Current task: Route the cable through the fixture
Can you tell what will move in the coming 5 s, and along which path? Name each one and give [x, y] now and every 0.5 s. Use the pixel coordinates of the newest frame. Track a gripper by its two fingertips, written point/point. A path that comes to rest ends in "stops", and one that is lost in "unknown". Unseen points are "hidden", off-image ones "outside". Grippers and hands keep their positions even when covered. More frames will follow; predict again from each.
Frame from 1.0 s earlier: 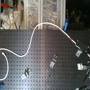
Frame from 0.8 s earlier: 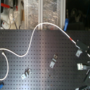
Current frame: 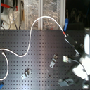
robot's right gripper: [77, 55]/[77, 55] [73, 50]/[74, 49] [77, 49]/[77, 48] [80, 49]/[80, 48] [79, 49]/[79, 48] [78, 48]/[78, 48] [78, 48]/[78, 48] [77, 48]/[77, 48] [74, 46]/[75, 46] [76, 46]/[77, 46] [77, 46]/[77, 46]

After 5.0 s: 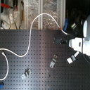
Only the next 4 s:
robot's right gripper: [77, 46]/[77, 46] [79, 45]/[80, 45] [81, 44]/[82, 44] [81, 44]/[82, 44] [80, 45]/[80, 45] [76, 45]/[77, 45] [75, 46]/[75, 45] [72, 45]/[73, 44] [68, 45]/[68, 44]

